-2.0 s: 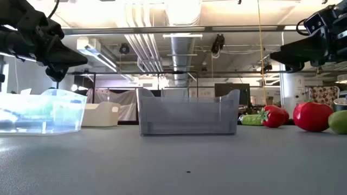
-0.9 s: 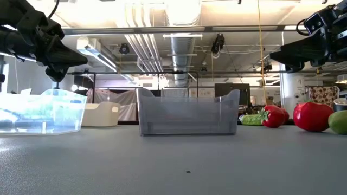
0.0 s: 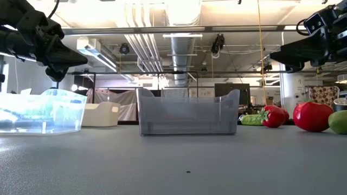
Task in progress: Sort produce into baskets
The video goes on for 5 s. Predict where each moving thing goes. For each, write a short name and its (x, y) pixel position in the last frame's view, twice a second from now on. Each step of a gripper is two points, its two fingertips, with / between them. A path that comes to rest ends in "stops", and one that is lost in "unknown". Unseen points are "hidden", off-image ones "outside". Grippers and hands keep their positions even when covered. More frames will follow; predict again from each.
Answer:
robot's left gripper: (87, 61)/(87, 61) (87, 61)/(87, 61) (87, 61)/(87, 61) (93, 34)/(93, 34) outside outside outside (25, 36)/(25, 36) outside outside outside

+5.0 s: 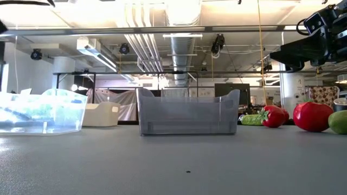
smooth green cucumber: hidden hidden hidden hidden hidden (117, 49) (161, 75) (185, 98) (187, 112) (184, 121) (184, 121)
robot's left gripper: outside outside outside outside outside/(10, 61) (125, 53)/(133, 56) (170, 76)/(176, 79) (179, 108)/(184, 114) (174, 79)/(180, 88) (144, 28)/(156, 14) outside

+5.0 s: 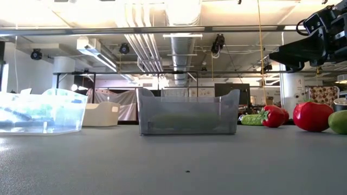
smooth green cucumber: (184, 121) (184, 121) (184, 121) (184, 121) (184, 121) (184, 121) (184, 121) (184, 121) (184, 121) (184, 121) (176, 121)
thick green cucumber: hidden hidden hidden hidden hidden hidden hidden hidden hidden (188, 97) (184, 111)
robot's left gripper: outside outside outside outside outside outside outside (139, 65)/(136, 69) (189, 62)/(193, 64) (192, 100)/(197, 102) (181, 100)/(189, 107)

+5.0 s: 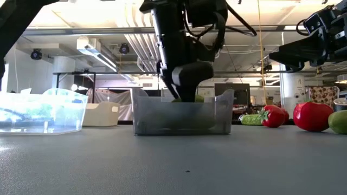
thick green cucumber: (184, 111) (189, 120) (189, 120) (190, 120) hidden hidden hidden hidden hidden hidden hidden
robot's left gripper: (181, 100)/(189, 107) (148, 23)/(159, 28) (106, 46)/(118, 44) (237, 80)/(255, 75) (277, 113)/(282, 115) (254, 118)/(269, 124) (276, 118)/(303, 123) (278, 120)/(307, 126) (305, 140)/(341, 149) (309, 146)/outside (309, 146)/outside
robot's right gripper: (280, 64)/(270, 68) (280, 64)/(270, 68) (280, 63)/(270, 68) (280, 64)/(270, 68) (279, 62)/(270, 65) (285, 6)/(273, 23) (263, 21)/(255, 44) outside outside outside outside

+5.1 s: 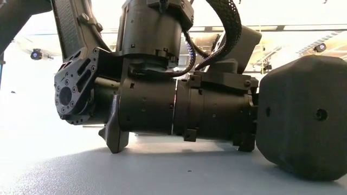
robot's left gripper: (309, 146)/outside (309, 145)/outside (310, 144)/outside (309, 145)/outside (308, 147)/(346, 160) (307, 145)/(345, 157) (307, 145)/(344, 158) (306, 148)/(344, 161) (305, 150)/(342, 164) (299, 150)/(333, 165) (299, 150)/(333, 164)
robot's right gripper: outside outside (328, 82)/(328, 86) (179, 30)/(184, 36) (175, 94)/(180, 92) (171, 86)/(184, 90) (216, 72)/(227, 68) (242, 105)/(254, 98) (248, 124)/(262, 118) (246, 130)/(257, 127) (225, 111)/(230, 111)

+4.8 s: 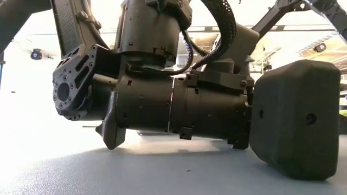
bumpy green bitter gourd: hidden hidden (192, 77) hidden hidden hidden (183, 100) stops
large red tomato: hidden hidden (313, 116) (313, 116) (313, 116) (313, 116) (313, 116) (313, 116) (309, 116) (296, 114) (283, 105)
robot's left gripper: (299, 150)/(333, 165) (279, 137)/(311, 152) (208, 124)/(233, 135) (189, 129)/(212, 137) (196, 99)/(217, 109) (161, 71)/(171, 70) (168, 57)/(174, 49) (176, 51)/(180, 48) (174, 56)/(177, 54) (174, 55)/(178, 52) (174, 53)/(177, 51)
robot's right gripper: (240, 123)/(246, 122) (197, 85)/(202, 88) (179, 87)/(180, 87) (181, 89)/(182, 88) (219, 48)/(217, 56) (314, 28)/(293, 45) (338, 67)/(336, 62) (322, 98)/(317, 90) (314, 117)/(321, 113) (302, 135)/(311, 131) (277, 122)/(286, 122)

